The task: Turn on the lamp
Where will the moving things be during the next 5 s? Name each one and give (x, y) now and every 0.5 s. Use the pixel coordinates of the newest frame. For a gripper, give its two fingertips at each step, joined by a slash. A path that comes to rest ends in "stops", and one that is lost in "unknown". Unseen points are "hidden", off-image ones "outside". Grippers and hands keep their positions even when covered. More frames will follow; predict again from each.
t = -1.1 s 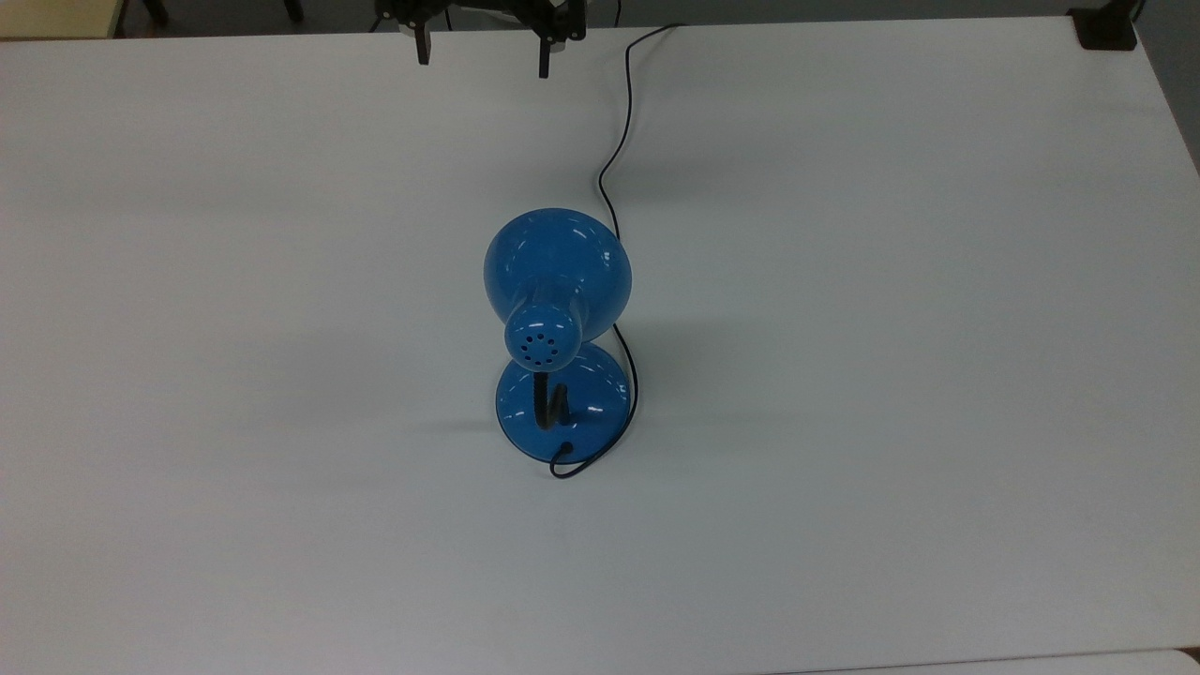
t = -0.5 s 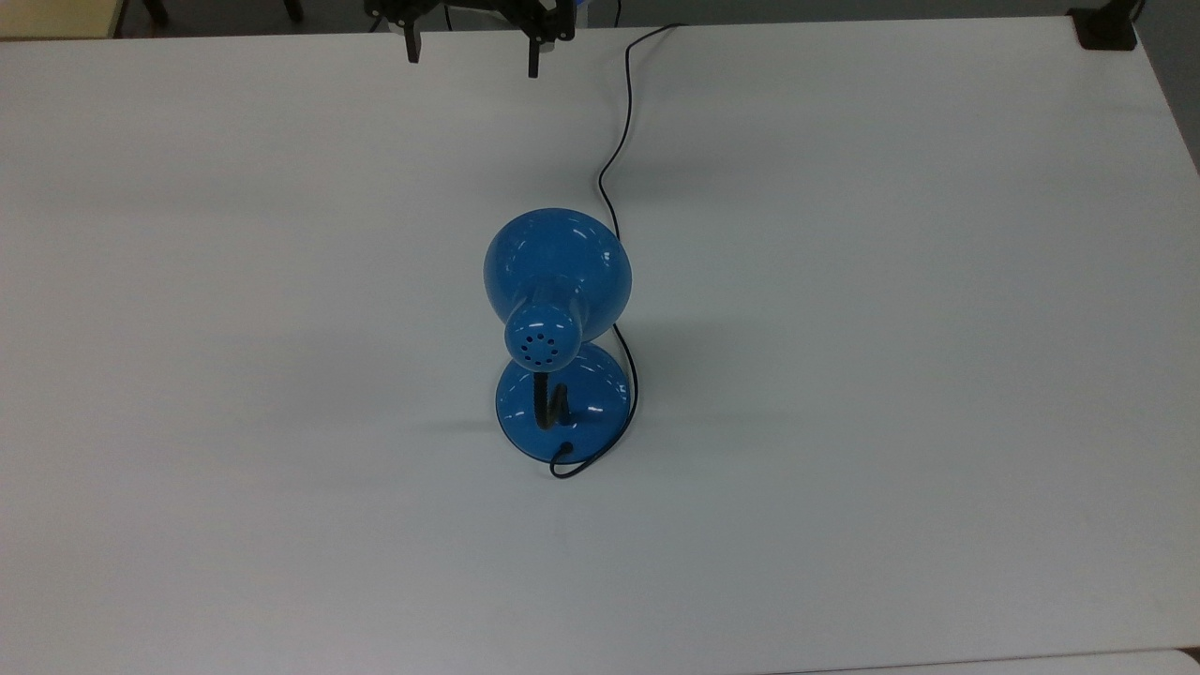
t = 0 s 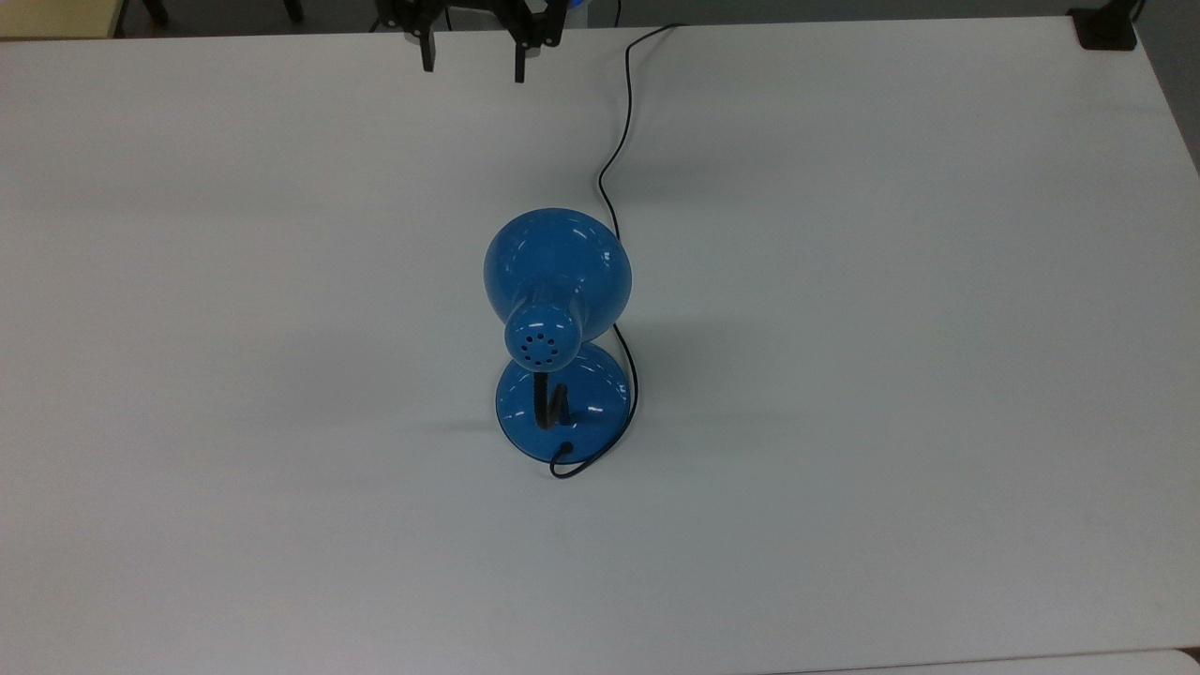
black robot gripper: (428, 69)/(519, 81) (467, 82)/(476, 83) (471, 97)/(480, 97) (500, 189)/(509, 189) (518, 267)/(527, 267) (536, 315)/(545, 315) (548, 343)/(557, 343) (554, 355)/(563, 355) (558, 364)/(567, 364) stops

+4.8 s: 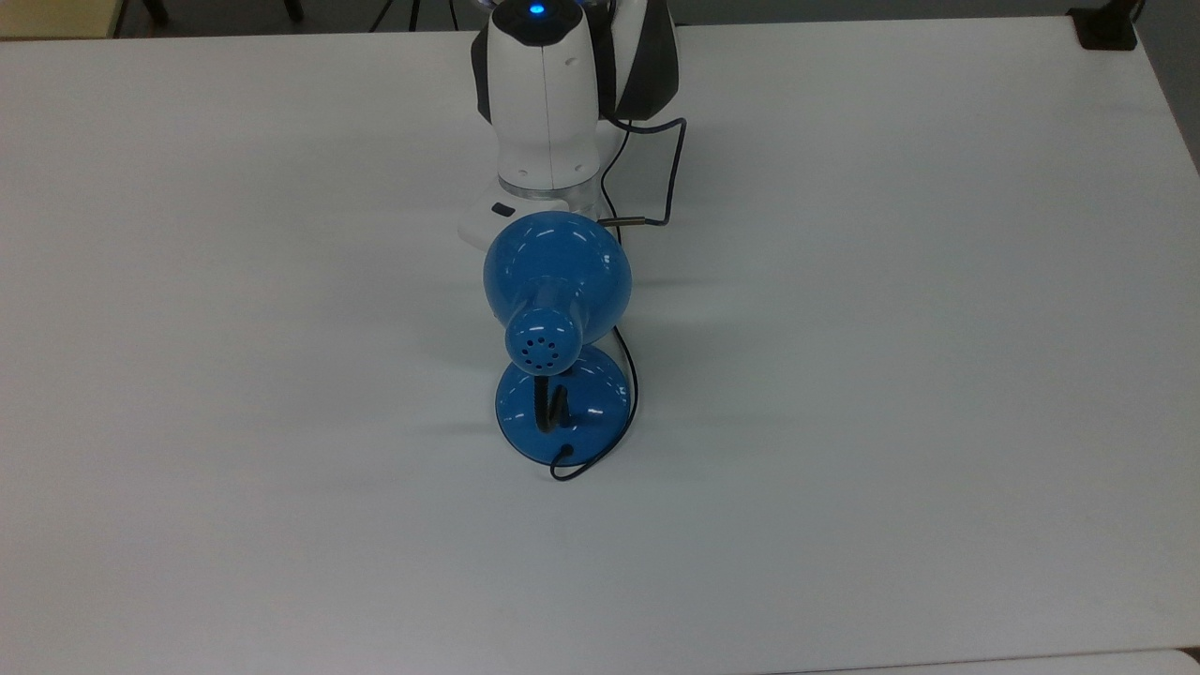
black robot gripper: (559, 369)/(568, 369) (563, 365)/(572, 365) (563, 364)/(572, 364) (561, 366)/(571, 366) (559, 372)/(569, 372) (554, 379)/(563, 379) (544, 346)/(554, 346) (534, 242)/(543, 242) (506, 132)/(526, 133) (453, 82)/(519, 86) (418, 73)/(531, 81)

